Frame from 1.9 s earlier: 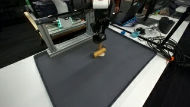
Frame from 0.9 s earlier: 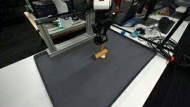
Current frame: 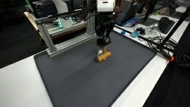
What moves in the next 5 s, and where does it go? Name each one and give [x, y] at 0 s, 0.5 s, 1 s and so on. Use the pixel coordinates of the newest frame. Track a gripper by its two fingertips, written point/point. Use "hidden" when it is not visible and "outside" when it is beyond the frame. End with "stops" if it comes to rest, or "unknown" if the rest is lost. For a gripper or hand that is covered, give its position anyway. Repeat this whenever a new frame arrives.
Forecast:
wooden roller with handle: [104, 54] [106, 45] [102, 49] [100, 49] [100, 48] [102, 47] [101, 46] [95, 44] [102, 45] [104, 46] [102, 48]
gripper: [102, 41]/[107, 39] [104, 29]/[109, 28] [101, 36]/[106, 34] [99, 37]/[104, 35] [100, 36]/[105, 34] [101, 36]/[105, 33] [101, 31]/[104, 28] [97, 24]/[98, 21] [106, 32]/[104, 28] [109, 33]/[107, 29] [108, 35]/[106, 32]

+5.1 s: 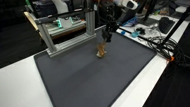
wooden roller with handle: [102, 49] [103, 50] [105, 51] [105, 51] [102, 51] [95, 52] [91, 51] [97, 49] [100, 51] [100, 52] [98, 52]
gripper: [108, 36]/[106, 33] [110, 38]/[108, 35] [113, 38]/[111, 35] [111, 39]/[109, 36] [109, 39]/[107, 36] [100, 42]/[100, 38] [98, 41]/[97, 37] [104, 35]/[103, 31] [106, 39]/[106, 36] [108, 40]/[107, 36] [106, 41]/[105, 37]

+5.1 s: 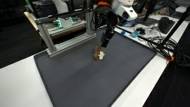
wooden roller with handle: [98, 52] [98, 51] [99, 50] [99, 50] [96, 52] [99, 52] [102, 52] [108, 51] [115, 47] [114, 46] [109, 47]
gripper: [105, 42]/[105, 38] [101, 43]/[102, 39] [108, 34]/[108, 30] [106, 38]/[106, 34] [104, 42]/[104, 38] [109, 42]/[108, 38] [111, 41]/[110, 37] [118, 40]/[115, 37] [123, 38]/[120, 35] [117, 27]/[116, 24] [114, 31]/[115, 28]

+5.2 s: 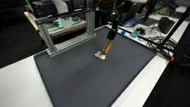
wooden roller with handle: [107, 48] [103, 49] [99, 49] [96, 50] [96, 49] [100, 49] [98, 53] [98, 53] [101, 53] [103, 54] [110, 55]
gripper: [112, 34]/[114, 31] [108, 37]/[112, 34] [107, 40]/[110, 38] [102, 42]/[105, 39] [103, 39]/[106, 36] [105, 37]/[109, 34] [103, 43]/[106, 40] [104, 43]/[107, 40] [109, 42]/[111, 39] [111, 43]/[113, 39] [118, 44]/[119, 41]

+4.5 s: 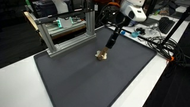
wooden roller with handle: [103, 53] [110, 55] [116, 52] [108, 35] [101, 28] [100, 27] [95, 21] [91, 20] [88, 21] [85, 21] [84, 21]
gripper: [111, 43]/[113, 39] [118, 44]/[118, 41] [121, 38]/[123, 35] [111, 17]/[115, 16] [102, 11]/[106, 10] [101, 11]/[105, 10] outside [85, 5]/[90, 4] [84, 5]/[89, 4] [82, 3]/[87, 2] [78, 5]/[82, 4]

